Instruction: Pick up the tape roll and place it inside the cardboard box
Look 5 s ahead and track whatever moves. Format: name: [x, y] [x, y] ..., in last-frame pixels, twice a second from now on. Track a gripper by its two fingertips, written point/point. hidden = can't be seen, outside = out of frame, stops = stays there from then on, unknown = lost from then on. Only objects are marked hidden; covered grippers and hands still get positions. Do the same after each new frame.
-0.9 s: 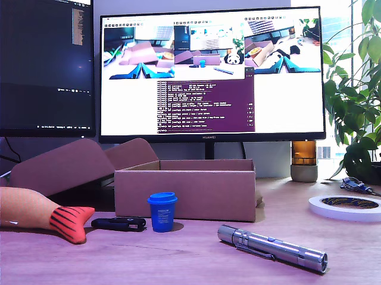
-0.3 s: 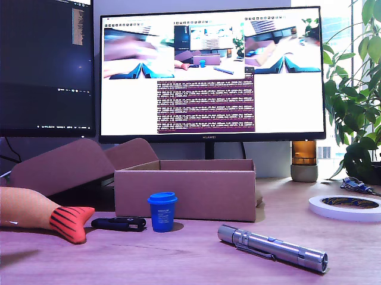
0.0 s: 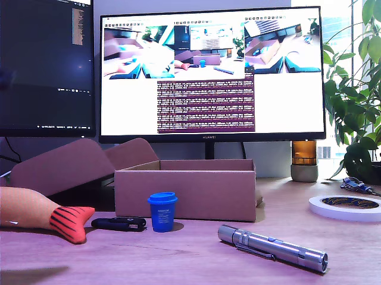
white tape roll: [349, 208] [349, 208] [349, 208] [349, 208] [349, 208] [350, 208] [353, 210] [357, 211] [344, 194] [314, 158] [284, 121]
left gripper: [13, 72]/[14, 74] [22, 77]/[23, 78] [22, 77]/[23, 79] [22, 80]/[23, 81] [21, 82]/[22, 83] [20, 83]/[21, 85] [19, 85]/[20, 87] [17, 87]/[18, 89] [17, 81]/[18, 83] [18, 65]/[19, 67] [20, 49]/[20, 51]
right gripper: outside outside outside [341, 142]/[370, 141] [331, 184]/[354, 180] [326, 208]/[346, 204] [331, 213]/[346, 210] [336, 219]/[345, 215] [325, 202]/[331, 199] [295, 161]/[301, 159] [265, 120]/[270, 119]

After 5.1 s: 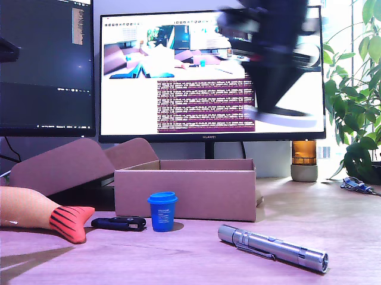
white tape roll: [280, 116] [252, 120] [223, 124] [213, 151] [209, 165] hidden hidden hidden hidden hidden hidden
right gripper: [262, 115]/[267, 114] [230, 120]/[236, 118] [199, 124]/[205, 122] [188, 154]/[194, 152] [185, 167]/[191, 165] [182, 145]/[189, 143] [184, 118]/[192, 115] [207, 97]/[211, 94] [229, 76]/[231, 74] outside outside

